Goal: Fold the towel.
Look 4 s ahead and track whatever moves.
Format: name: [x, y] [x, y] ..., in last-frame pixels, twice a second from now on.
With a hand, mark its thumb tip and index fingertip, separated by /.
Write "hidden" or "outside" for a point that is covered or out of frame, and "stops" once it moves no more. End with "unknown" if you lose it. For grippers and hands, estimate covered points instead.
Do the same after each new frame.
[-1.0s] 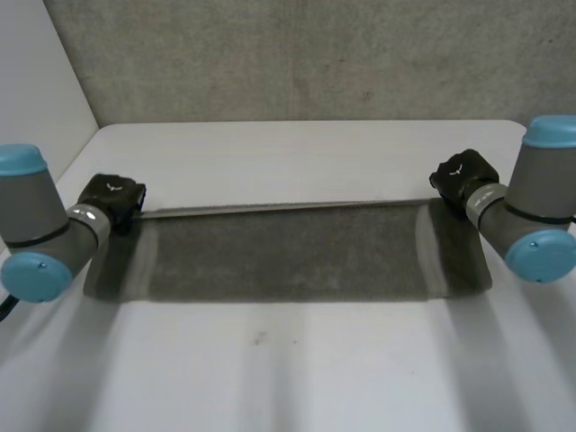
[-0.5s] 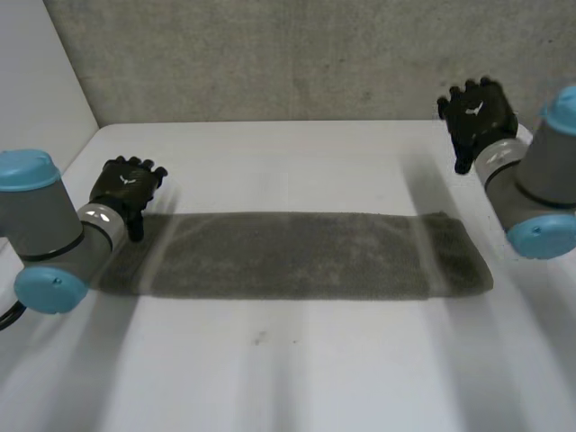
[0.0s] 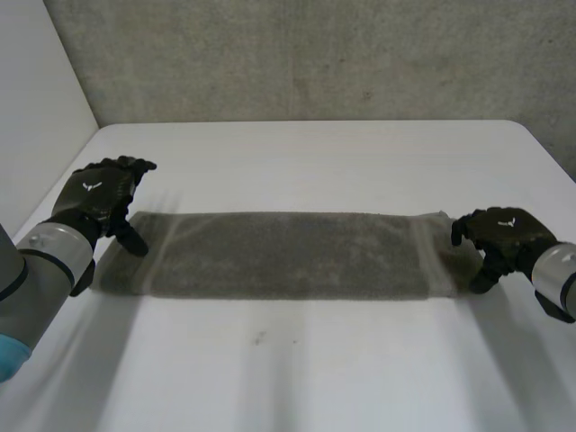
gray towel: [292, 256] [289, 255] [423, 276] [347, 270] [331, 273] [316, 277] [301, 280] [301, 278] [289, 282]
left robot hand: [142, 251]/[153, 166] [146, 265]/[157, 182] [146, 268]/[157, 184] [148, 272]/[160, 187] [163, 275]/[176, 188] [178, 279]/[191, 190] [193, 283]/[207, 191] [259, 263]/[272, 174] [251, 308]/[258, 232]
right robot hand: [475, 288]/[456, 241] [474, 283]/[464, 257] outside [266, 256]/[247, 233] [276, 258]/[255, 230] [286, 261]/[263, 227] [296, 264]/[272, 224] [353, 265]/[334, 193] [338, 299]/[318, 231]

